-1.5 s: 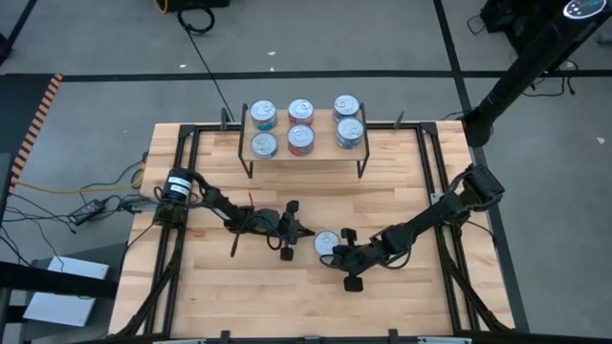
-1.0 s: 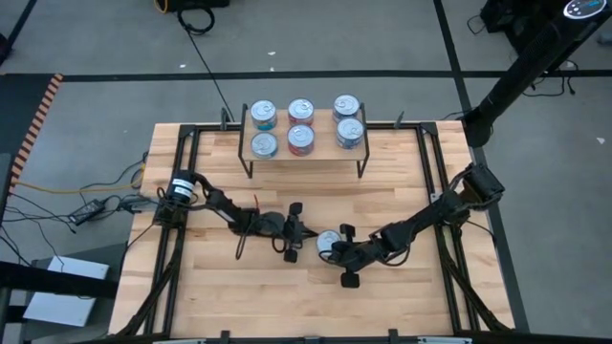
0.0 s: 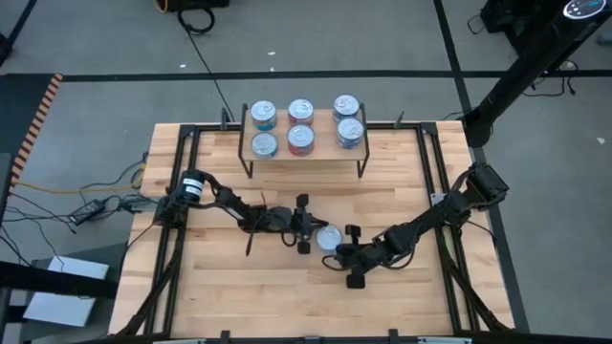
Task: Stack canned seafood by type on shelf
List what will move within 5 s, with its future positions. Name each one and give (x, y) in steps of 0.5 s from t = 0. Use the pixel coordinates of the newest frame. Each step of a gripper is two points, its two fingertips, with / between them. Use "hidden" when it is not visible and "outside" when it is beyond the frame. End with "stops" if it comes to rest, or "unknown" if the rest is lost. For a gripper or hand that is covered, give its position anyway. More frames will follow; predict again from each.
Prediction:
teal-labeled seafood can: (329, 239) (328, 236) (328, 234) (326, 231) (324, 232) (318, 233) (317, 230) stops
robot's left gripper: (328, 223)/(328, 223) (328, 220)/(328, 220) (324, 211)/(324, 212) (324, 219)/(324, 219) (324, 220)/(324, 220) (320, 223)/(320, 223) (316, 226)/(316, 226) (309, 223)/(309, 223) (295, 227)/(295, 229) (296, 230)/(296, 239) (300, 227)/(303, 242)
robot's right gripper: (335, 258)/(335, 257) (336, 257)/(336, 256) (339, 253)/(339, 252) (331, 245)/(331, 244) (327, 244)/(327, 244) (322, 241)/(322, 240) (317, 231)/(317, 231) stops

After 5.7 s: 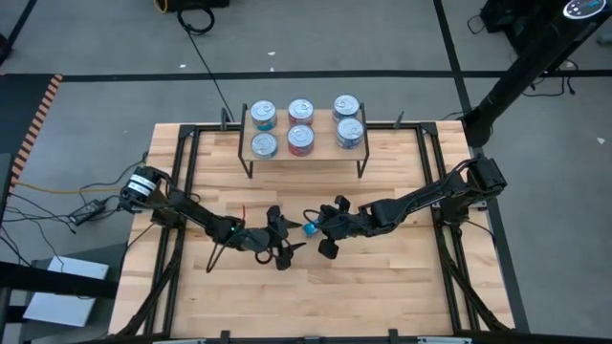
teal-labeled seafood can: (316, 226) (316, 226) (316, 226) (317, 226) (319, 224) (323, 226) (325, 231) (328, 236) stops
robot's left gripper: (302, 225)/(306, 243) (305, 226)/(309, 243) (304, 222)/(309, 239) (308, 222)/(315, 240) (309, 218)/(314, 230) (312, 222)/(314, 227) (310, 230)/(311, 235) (311, 225)/(311, 240) (319, 223)/(317, 239) (326, 226)/(323, 241) (325, 228)/(321, 243)
robot's right gripper: (316, 227)/(316, 227) (314, 227)/(314, 227) (312, 227)/(312, 226) (316, 227)/(316, 227) (327, 229)/(327, 228) (329, 232)/(329, 232) (340, 241)/(341, 238) (334, 251)/(338, 237) (334, 250)/(338, 236) (333, 251)/(338, 235) (341, 257)/(342, 246)

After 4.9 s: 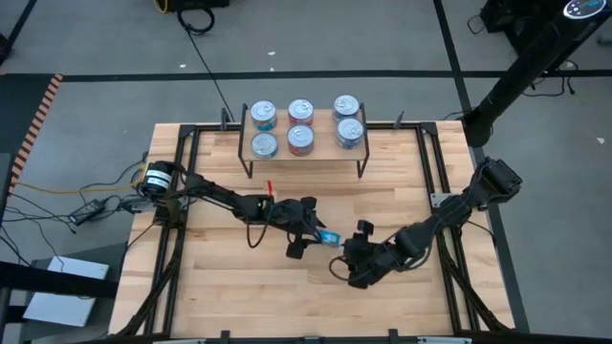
teal-labeled seafood can: (328, 237) (324, 236) (320, 234) (288, 188) (268, 152) (263, 141) stops
robot's left gripper: (325, 228)/(321, 243) (323, 228)/(320, 243) (318, 228)/(316, 237) (288, 182)/(290, 192) (260, 143)/(264, 152) (261, 136)/(264, 144) (258, 137)/(262, 152) (257, 138)/(263, 154) (255, 134)/(262, 150) (253, 136)/(260, 151) (260, 143)/(267, 159)
robot's right gripper: (338, 257)/(341, 244) (339, 245)/(340, 243) stops

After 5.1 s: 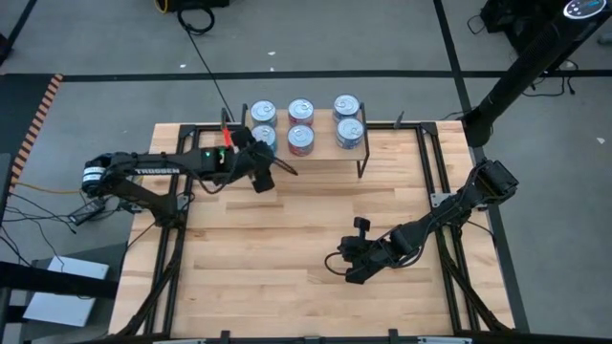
teal-labeled seafood can: (263, 139) (300, 173) (343, 220) (357, 237) (362, 246) (346, 241) (330, 237) (330, 237) (326, 236) stops
robot's left gripper: (264, 146)/(271, 161) (283, 164)/(287, 175) (289, 163)/(291, 170) (298, 195)/(298, 200) (291, 232)/(290, 235) (304, 239)/(303, 241) (316, 239)/(314, 244) (318, 235)/(315, 241) (318, 237)/(316, 240) (315, 241)/(315, 241) (314, 245)/(314, 245)
robot's right gripper: (338, 249)/(339, 248) (334, 246)/(334, 245) (332, 242)/(332, 241) (367, 240)/(367, 238) (378, 251)/(378, 251) (351, 240)/(351, 239) (344, 235)/(344, 235) (343, 235)/(344, 235) (342, 236)/(342, 235) (341, 242)/(341, 240) (338, 251)/(339, 242)

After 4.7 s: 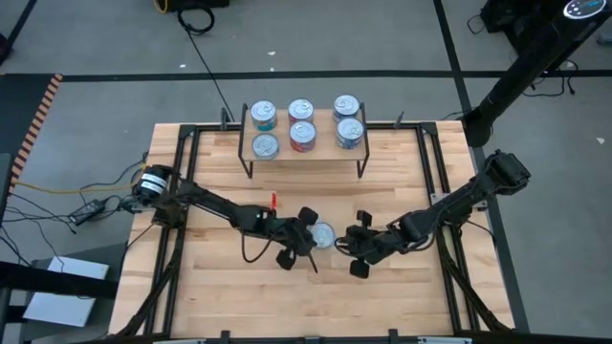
teal-labeled seafood can: (322, 235) (322, 236) (321, 235) (320, 234) (319, 234) (318, 234) (317, 233) (317, 229) (318, 225) (320, 221) (322, 216)
robot's left gripper: (316, 243)/(316, 243) (316, 235)/(316, 235) (316, 215)/(316, 215) (317, 222)/(317, 222) (312, 231)/(312, 231) (309, 234)/(309, 234) (297, 229)/(297, 229) (294, 237)/(294, 242) (298, 230)/(302, 244) (297, 223)/(302, 238) (299, 217)/(304, 232)
robot's right gripper: (339, 247)/(340, 243) (333, 257)/(333, 246) (327, 252)/(327, 251) (323, 245)/(324, 245) (319, 237)/(320, 236) (316, 229)/(317, 229) (316, 228)/(317, 227) (315, 222)/(316, 220) (317, 221)/(319, 218) (317, 233)/(317, 232) (337, 222)/(337, 221)

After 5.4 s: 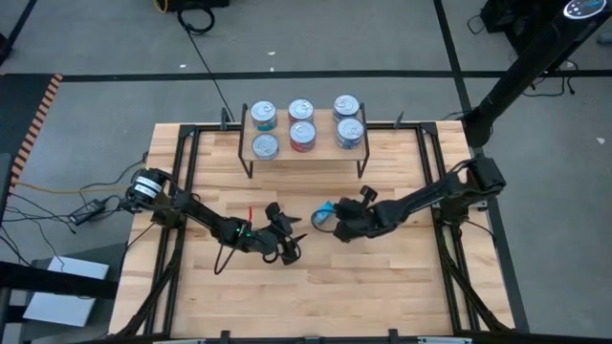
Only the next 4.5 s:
teal-labeled seafood can: (323, 213) (312, 219) (314, 217) (322, 211) (328, 206) (326, 206) (311, 215) (306, 218) (280, 180) (265, 149)
robot's left gripper: (302, 219)/(307, 234) (300, 217)/(306, 231) (300, 216)/(306, 230) (301, 213)/(309, 229) (305, 210)/(314, 227) (306, 209)/(314, 226) (305, 207)/(314, 224) (306, 215)/(309, 224) (274, 174)/(279, 182) (265, 142)/(267, 150)
robot's right gripper: (344, 207)/(345, 206) (333, 218)/(333, 218) (328, 224)/(328, 223) (322, 224)/(322, 223) (345, 207)/(345, 206) (340, 203)/(340, 203) (335, 211)/(335, 210) stops

